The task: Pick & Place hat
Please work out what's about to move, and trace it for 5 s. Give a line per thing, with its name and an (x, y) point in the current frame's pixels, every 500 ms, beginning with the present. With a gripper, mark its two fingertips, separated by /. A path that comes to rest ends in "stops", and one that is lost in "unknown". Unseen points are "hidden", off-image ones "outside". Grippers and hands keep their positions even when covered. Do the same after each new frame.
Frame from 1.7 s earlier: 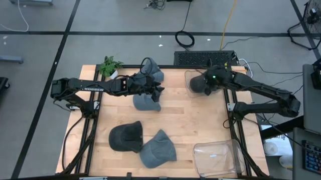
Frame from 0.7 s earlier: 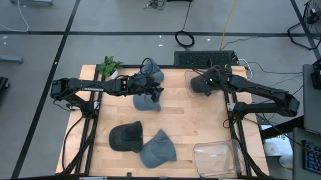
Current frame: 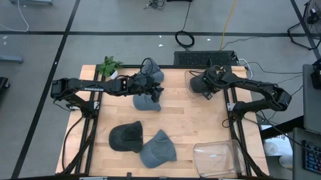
black cap: (127, 138) (127, 138) (127, 138) (127, 138) (127, 138) (127, 138) (127, 138) (127, 138) (129, 136) (131, 136) (136, 128)
robot's left gripper: (160, 84)/(164, 89) (160, 84)/(164, 89) (160, 84)/(164, 89) (160, 85)/(163, 89) (160, 109)/(159, 115) (130, 129)/(132, 135) (121, 132)/(125, 137) (122, 134)/(123, 140) (126, 132)/(126, 138) (127, 135)/(127, 135) (133, 129)/(133, 129)
robot's right gripper: (211, 88)/(211, 88) (206, 80)/(206, 80) (203, 85)/(203, 85) (203, 81)/(203, 81) (193, 88)/(193, 88) (190, 93)/(190, 93) stops

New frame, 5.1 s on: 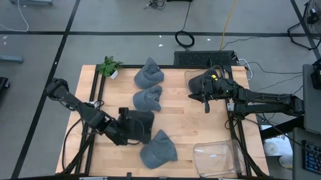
black cap: (137, 125) (150, 98) (159, 93) (159, 92) (159, 91) (164, 91) (181, 88) (196, 80) (203, 74) (203, 79) (203, 80)
robot's left gripper: (136, 125)/(136, 125) (149, 101)/(149, 101) (157, 96)/(157, 96) (157, 94)/(157, 94) (157, 92)/(157, 92) (157, 92)/(157, 92) (162, 99)/(162, 100) stops
robot's right gripper: (189, 96)/(189, 96) (178, 101)/(176, 96) (176, 102)/(171, 97) (170, 108)/(167, 100) (167, 100)/(167, 94) (171, 97)/(171, 97) (184, 81)/(184, 81) (194, 73)/(194, 73) (200, 68)/(200, 68) (195, 74)/(195, 74) (201, 73)/(201, 73)

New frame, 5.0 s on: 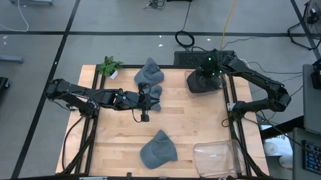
robot's right gripper: (201, 73)/(201, 73) (203, 75)/(204, 74) (201, 70)/(207, 64) (192, 74)/(193, 73) (201, 81)/(201, 81) (203, 81)/(203, 81) (198, 84)/(198, 84) (199, 86)/(199, 86) (196, 81)/(196, 81) (192, 89)/(192, 89) (196, 115)/(193, 109)

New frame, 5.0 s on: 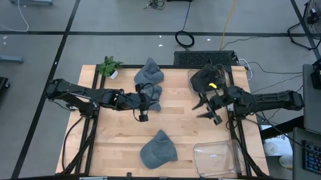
gray cap: (159, 151) (159, 151) (158, 151) (158, 150) (151, 145) (139, 130) stops
robot's left gripper: (156, 100)/(156, 102) (154, 122)/(154, 123) (152, 148)/(152, 150) (155, 160)/(155, 160) (144, 152)/(144, 152) (131, 132)/(131, 132) (120, 131)/(122, 133) (131, 130)/(135, 136) (145, 126)/(147, 133) (148, 132)/(149, 140) (146, 131)/(147, 139)
robot's right gripper: (196, 115)/(193, 109) (202, 124)/(195, 113) (201, 124)/(195, 113) (199, 122)/(193, 112) (198, 122)/(192, 112) (197, 123)/(192, 112) (195, 120)/(190, 109) stops

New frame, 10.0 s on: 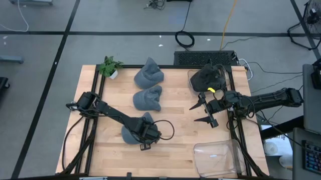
gray cap: (139, 130) (139, 129) (134, 120) (136, 116) (146, 115) (150, 114) (153, 115) stops
robot's left gripper: (145, 135)/(145, 136) (146, 130)/(146, 131) (140, 120)/(140, 120) (142, 112)/(142, 113) (151, 115)/(151, 115) (153, 115)/(153, 115) (156, 116)/(156, 117) stops
robot's right gripper: (194, 120)/(190, 109) (194, 119)/(190, 109) (194, 119)/(190, 109) (194, 120)/(190, 109) (191, 118)/(188, 107) (180, 112)/(180, 102) (170, 110)/(171, 102) (162, 110)/(163, 101) (163, 113)/(165, 106) (163, 118)/(163, 112) (163, 118)/(164, 113)

